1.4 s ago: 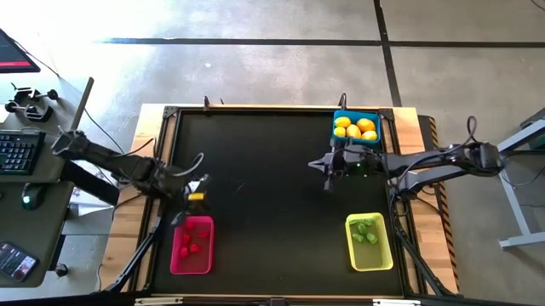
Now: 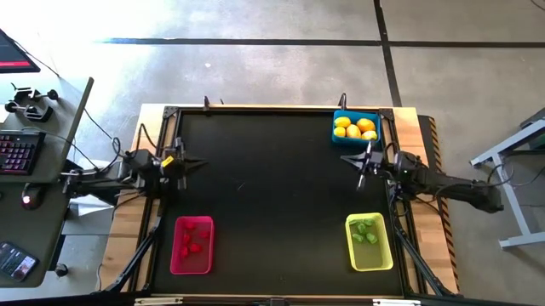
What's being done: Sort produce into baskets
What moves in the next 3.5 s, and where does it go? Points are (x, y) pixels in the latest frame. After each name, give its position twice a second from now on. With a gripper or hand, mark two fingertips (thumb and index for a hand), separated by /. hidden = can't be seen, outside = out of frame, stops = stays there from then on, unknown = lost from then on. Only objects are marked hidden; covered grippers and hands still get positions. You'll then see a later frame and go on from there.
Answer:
right gripper: (341, 156)/(341, 158) (343, 153)/(342, 155) (345, 150)/(344, 152) stops
human hand: outside outside outside outside outside (18, 192)/(38, 190) (26, 184)/(44, 184) (26, 184)/(44, 184)

